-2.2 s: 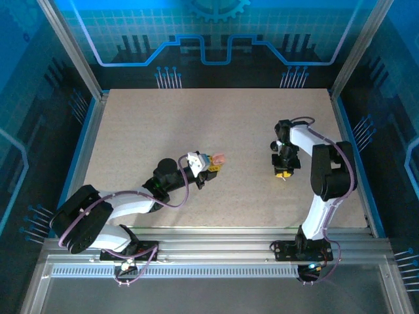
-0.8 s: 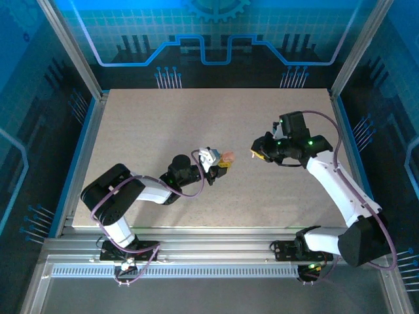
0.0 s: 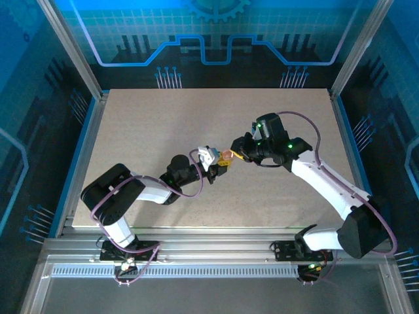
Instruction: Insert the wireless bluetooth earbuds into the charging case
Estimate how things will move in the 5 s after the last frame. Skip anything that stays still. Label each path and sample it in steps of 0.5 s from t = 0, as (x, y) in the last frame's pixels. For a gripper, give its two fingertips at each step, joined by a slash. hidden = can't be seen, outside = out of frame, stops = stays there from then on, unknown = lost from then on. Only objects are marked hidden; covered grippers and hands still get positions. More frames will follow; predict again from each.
robot's right gripper: (231, 149)/(234, 151) (231, 148)/(233, 150) (230, 149)/(232, 152) (231, 149)/(238, 155) (242, 144)/(250, 149) (257, 142)/(266, 146) (256, 146)/(266, 144) (250, 164)/(260, 149) (244, 177)/(248, 161) (238, 173)/(240, 158) (236, 171)/(237, 159)

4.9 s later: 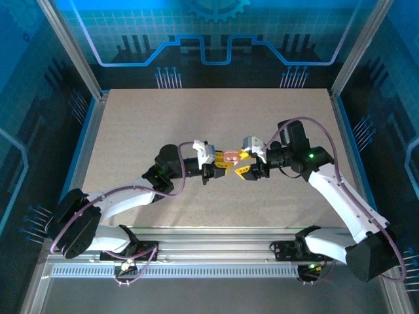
pink earbud charging case: (231, 157) (231, 158) (230, 156) (229, 155) (229, 156) (230, 156) (230, 159) (230, 160) (229, 160) (231, 158) (239, 153)
robot's left gripper: (231, 160)/(232, 164) (232, 160)/(233, 165) (231, 159)/(232, 164) (229, 157)/(231, 161) (230, 158)/(231, 163) (230, 158)/(231, 163) (231, 160)/(232, 164) (230, 160)/(231, 165) (230, 161)/(231, 166) (227, 155)/(231, 171) (213, 148)/(224, 162)
robot's right gripper: (236, 171)/(236, 159) (240, 169)/(241, 157) (238, 167)/(239, 155) (236, 163)/(237, 152) (241, 166)/(242, 153) (234, 163)/(234, 151) (241, 164)/(241, 153) (237, 162)/(237, 151) (233, 163)/(232, 155) (233, 161)/(233, 157) (242, 152)/(243, 149)

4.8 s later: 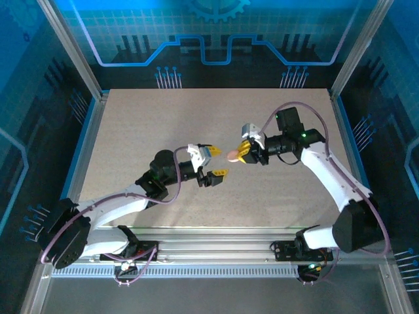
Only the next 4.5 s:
pink earbud charging case: (233, 156) (249, 148) (253, 141) (255, 143) (257, 146) stops
robot's left gripper: (221, 152)/(228, 170) (195, 140)/(210, 149) (189, 139)/(204, 145) (181, 137)/(197, 141) (164, 135)/(182, 135) (142, 136)/(164, 134) (134, 156)/(157, 154) (137, 153)/(159, 153) (130, 146)/(152, 144) (130, 146)/(152, 144)
robot's right gripper: (237, 156)/(238, 152) (251, 147)/(253, 145) (254, 140)/(256, 139) (256, 145)/(259, 145) (257, 145)/(264, 144) (264, 135)/(276, 132) (273, 153)/(295, 150) (276, 150)/(298, 147) (267, 152)/(288, 148) (268, 148)/(290, 143)

